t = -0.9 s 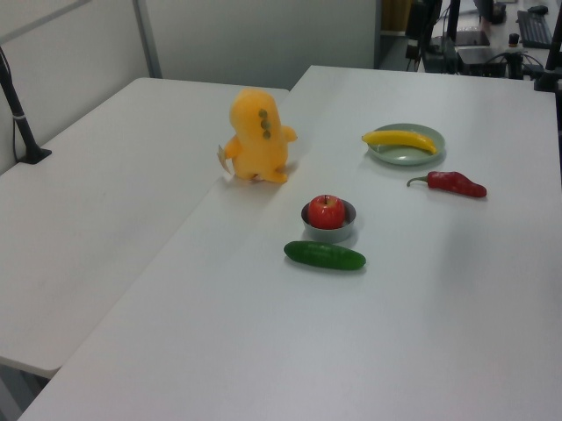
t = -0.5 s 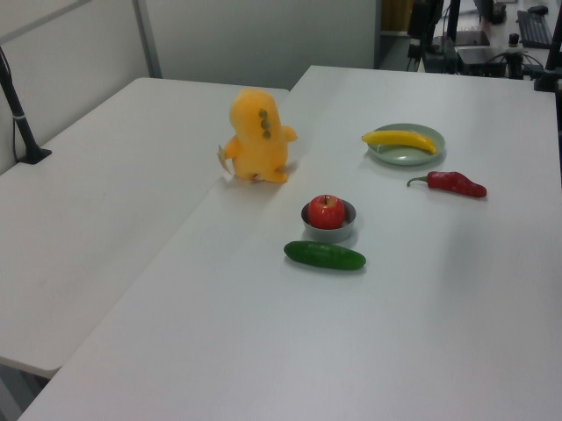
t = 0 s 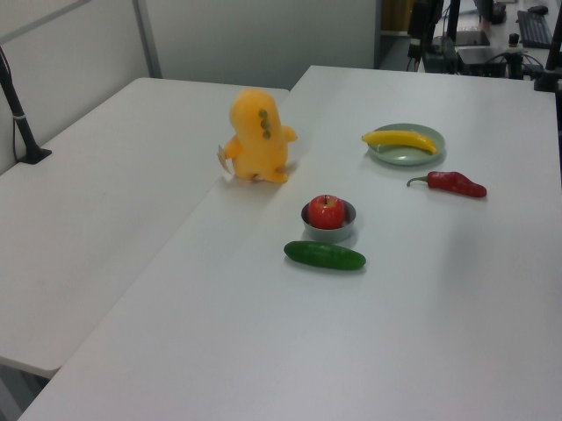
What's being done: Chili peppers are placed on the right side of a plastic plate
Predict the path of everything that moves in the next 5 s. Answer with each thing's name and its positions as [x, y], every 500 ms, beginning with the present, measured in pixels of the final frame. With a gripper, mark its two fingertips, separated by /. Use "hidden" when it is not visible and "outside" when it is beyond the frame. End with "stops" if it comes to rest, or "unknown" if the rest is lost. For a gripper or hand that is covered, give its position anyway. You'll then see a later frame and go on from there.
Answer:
red chili pepper: [452, 183] [452, 183] [452, 183] [452, 183] [452, 183] [452, 183] [453, 181] [453, 180] [445, 155] [426, 104] [402, 78]
black robot gripper: [413, 57]/[426, 49] [427, 77]/[436, 66] [446, 107]/[453, 92] [463, 148]/[469, 130] [458, 173]/[466, 153] [453, 181]/[461, 161] [454, 183]/[459, 170] [454, 183]/[458, 171] [445, 157]/[450, 147] [426, 107]/[432, 98] [403, 79]/[410, 72]

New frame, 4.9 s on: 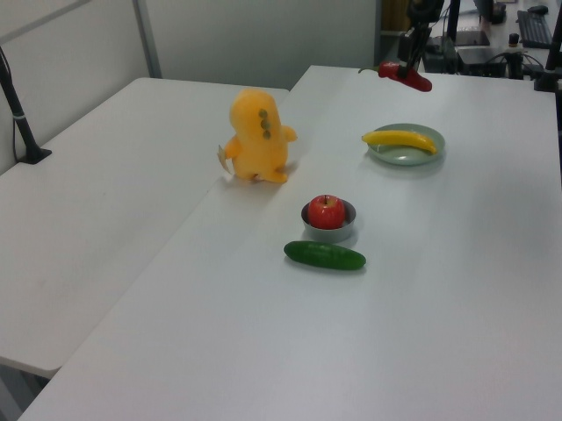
red chili pepper: [401, 76] [405, 93] [411, 107] [412, 113] stops
black robot gripper: [402, 77]/[409, 70] [406, 94]/[412, 87] [413, 109]/[417, 102] [415, 115]/[421, 105] [413, 112]/[420, 101] [409, 78]/[419, 69] [410, 27]/[430, 22] [410, 7]/[435, 7] [419, 28]/[441, 25] [421, 74]/[438, 64] [413, 72]/[427, 61]

